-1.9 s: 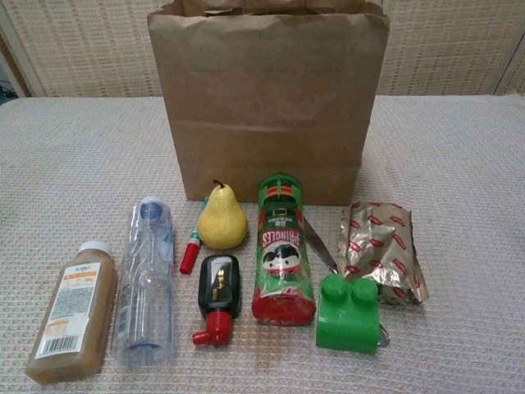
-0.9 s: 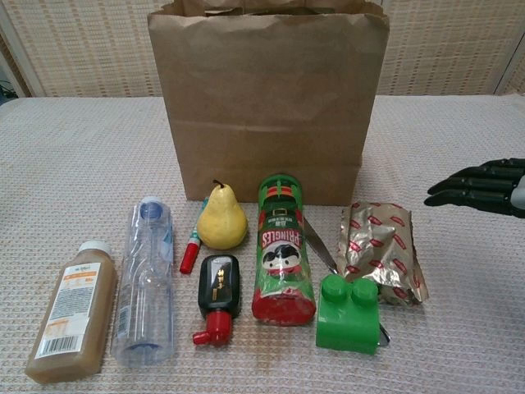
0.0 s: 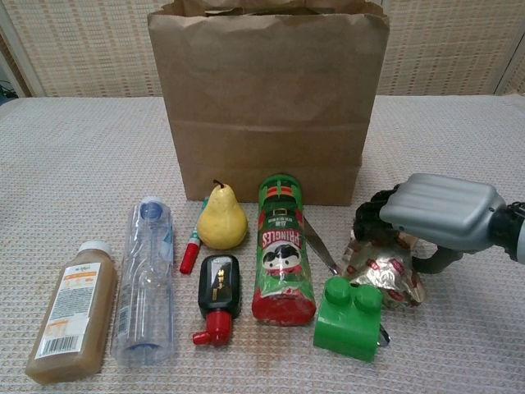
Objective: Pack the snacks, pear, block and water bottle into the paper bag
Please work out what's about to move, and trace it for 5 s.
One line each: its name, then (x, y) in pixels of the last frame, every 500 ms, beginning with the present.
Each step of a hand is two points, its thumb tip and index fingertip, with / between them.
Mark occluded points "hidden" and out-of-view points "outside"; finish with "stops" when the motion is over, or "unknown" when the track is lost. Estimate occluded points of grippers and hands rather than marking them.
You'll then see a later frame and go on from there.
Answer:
gold foil snack packet: (382, 263) (410, 200) hidden (256, 1) (262, 8) hidden (307, 10) hidden hidden hidden hidden
right robot hand: (408, 262)/(358, 236) (454, 205)/(394, 170) outside outside (294, 7)/(250, 0) outside (326, 13)/(289, 0) outside (358, 25)/(304, 0) (426, 234)/(285, 139) (373, 250)/(256, 196)

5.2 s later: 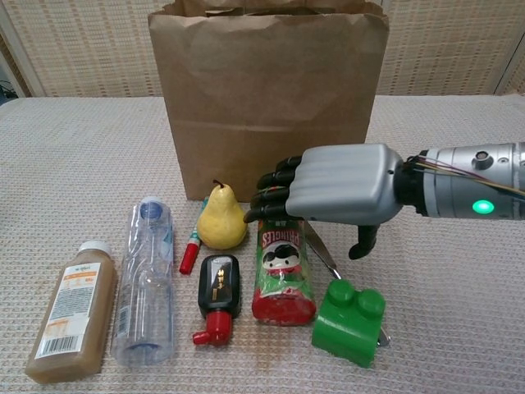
green Pringles can: (282, 253) (285, 252) (288, 234) (261, 174) hidden hidden (256, 2) hidden (327, 2) (330, 5) hidden
yellow pear: (222, 219) (210, 217) stops
right robot hand: (352, 256)/(244, 219) (323, 258)/(234, 227) (314, 232)/(264, 208) (295, 180)/(242, 140) outside outside outside outside outside outside outside

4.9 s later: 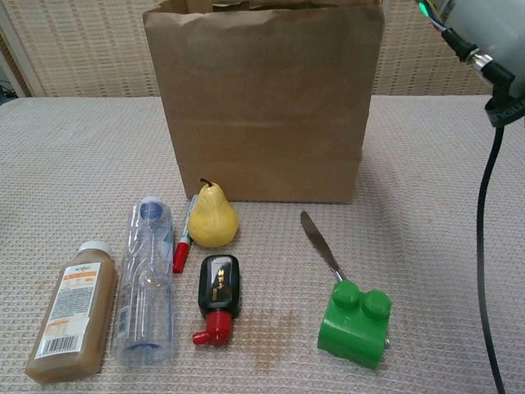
green toy block: (354, 324) (354, 324) (354, 324) (354, 324) (354, 324) (354, 324) (348, 313) (340, 295) hidden hidden (316, 7)
right robot hand: outside outside (348, 27)/(287, 0) (433, 280)/(294, 182) (396, 354)/(269, 273) (402, 373)/(282, 301) (386, 352)/(297, 293) (364, 328)/(306, 284) outside outside (326, 16)/(287, 0)

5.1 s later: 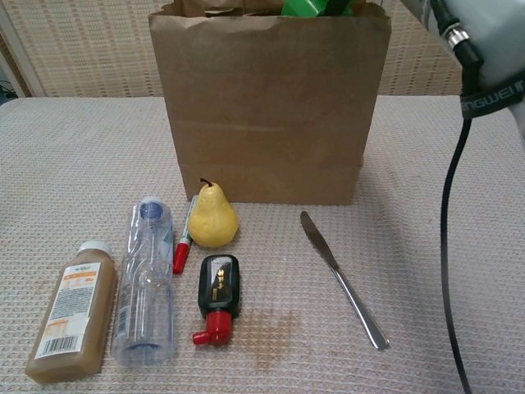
black bottle with red cap: (218, 298) (218, 298) (218, 298) (218, 298) (218, 298) (218, 298) (227, 301) (249, 302) (240, 161) (225, 23) hidden
right robot hand: (326, 16)/(287, 0) (312, 53)/(251, 5) (282, 118)/(212, 13) (308, 300)/(175, 224) (304, 330)/(188, 277) (276, 329)/(171, 276) (264, 327)/(186, 287) (270, 322)/(225, 298) (255, 195)/(213, 158) (232, 70)/(194, 23) outside

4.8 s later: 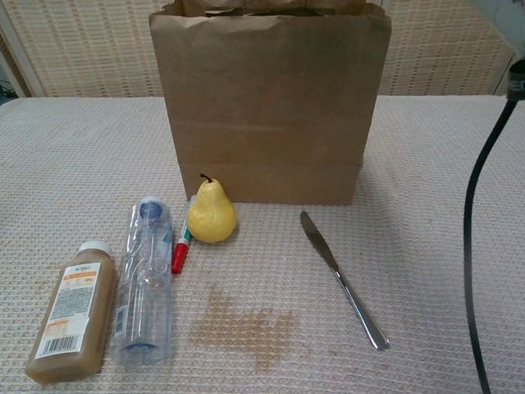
yellow pear: (211, 213) (211, 213) (211, 213) (211, 213) (211, 213) (211, 213) (211, 213) (209, 213) (204, 221) (161, 158) hidden
right robot hand: outside (325, 9)/(294, 0) (308, 5)/(266, 0) (273, 50)/(220, 0) (279, 170)/(198, 54) (293, 224)/(231, 139) (285, 228)/(225, 144) (229, 259)/(179, 179) (209, 248)/(183, 211) (163, 195)/(130, 144) outside

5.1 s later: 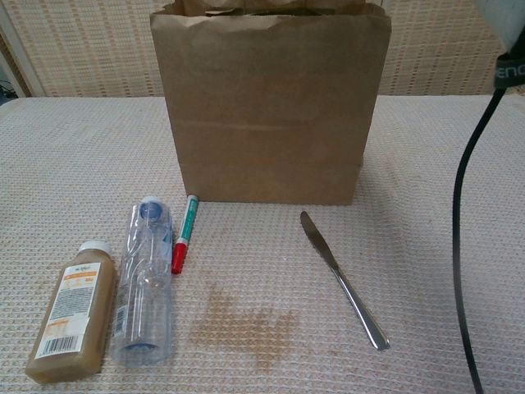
right robot hand: outside (340, 15)/(304, 0) (320, 6)/(271, 0) outside outside outside outside outside outside outside outside
left robot hand: outside outside outside outside outside (38, 233)/(126, 190) (87, 229)/(170, 204) (142, 214)/(213, 209) (137, 214)/(199, 212) (107, 220)/(176, 209) (96, 235)/(168, 226)

